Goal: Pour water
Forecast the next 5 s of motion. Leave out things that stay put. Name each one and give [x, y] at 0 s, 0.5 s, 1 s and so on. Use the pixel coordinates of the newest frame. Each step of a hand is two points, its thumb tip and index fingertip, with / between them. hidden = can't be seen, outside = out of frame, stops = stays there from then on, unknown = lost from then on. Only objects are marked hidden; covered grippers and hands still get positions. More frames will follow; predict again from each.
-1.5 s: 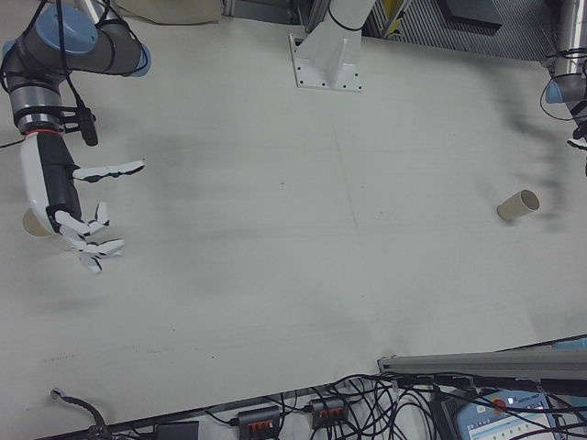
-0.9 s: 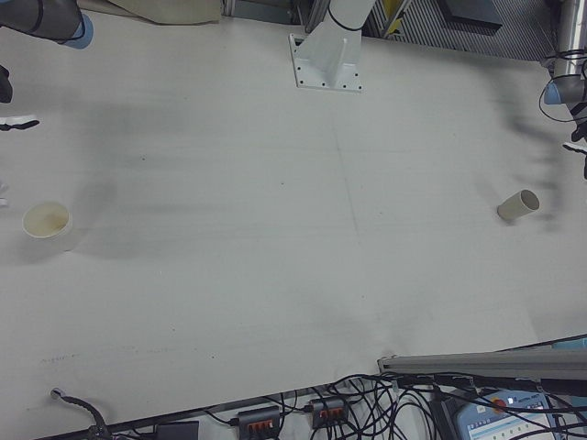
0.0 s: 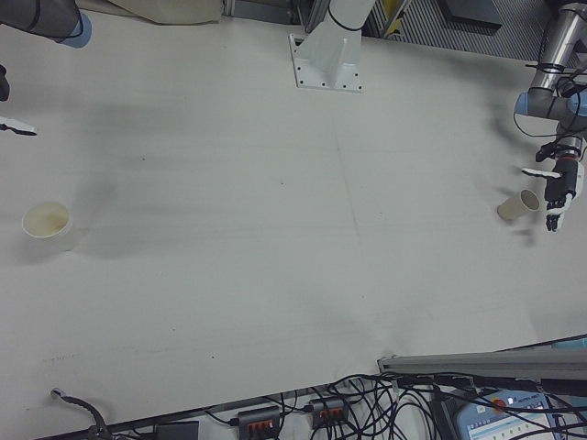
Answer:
left robot hand: [38, 133]/[0, 198] [38, 132]/[0, 198] [38, 131]/[0, 197] [38, 130]/[0, 197] [37, 126]/[0, 193] [36, 122]/[0, 189] [35, 120]/[0, 187] outside outside outside [50, 199]/[15, 258]
right robot hand: [522, 170]/[548, 212] [516, 175]/[540, 217] [510, 180]/[533, 221] [504, 185]/[526, 226] [505, 188]/[527, 220] [507, 190]/[528, 213] [509, 191]/[529, 208] [511, 190]/[530, 206] stops

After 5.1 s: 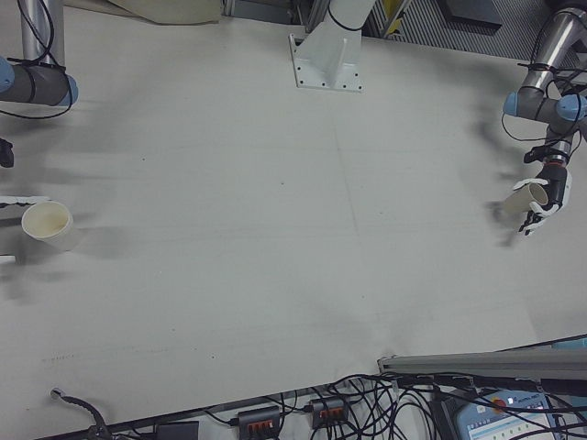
wide white paper cup: [51, 225] [59, 226] [57, 224] [39, 218] [59, 193] [188, 113] [273, 92] [333, 103] [335, 120] [201, 149] [101, 184]
narrow beige cup: [525, 199] [527, 197] [530, 193] [530, 188] [518, 182] [471, 175] hidden hidden hidden hidden [515, 178]
left robot hand: [50, 199]/[15, 258] [75, 203]/[47, 251] [86, 206]/[60, 245] [71, 205]/[37, 244] [82, 182]/[55, 222] [161, 98]/[183, 143] [239, 74]/[277, 117] [317, 84]/[352, 121] [325, 99]/[357, 133] [169, 125]/[197, 166] [72, 161]/[84, 203]
right robot hand: [513, 188]/[531, 203] [515, 186]/[534, 201] [517, 183]/[537, 198] [517, 177]/[538, 191] [505, 170]/[525, 185] [457, 161]/[471, 177] [420, 156]/[431, 173] [390, 153]/[400, 172] [390, 153]/[400, 172] [459, 160]/[475, 176] [500, 167]/[518, 180]

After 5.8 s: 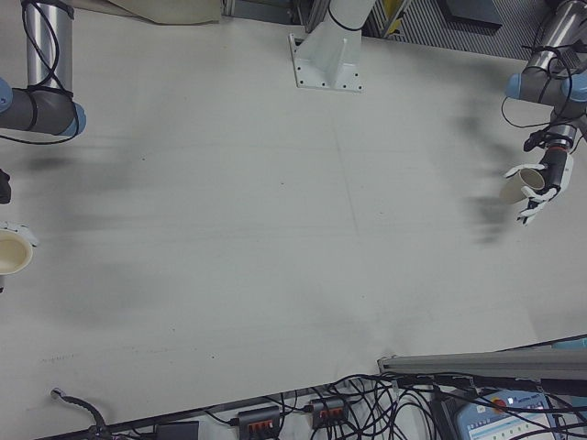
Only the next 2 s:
narrow beige cup: [521, 186] [505, 189] [490, 192] stops
right robot hand: [504, 176]/[523, 188] [487, 175]/[504, 192] [470, 173]/[485, 197] [474, 173]/[493, 208] [482, 173]/[503, 220]

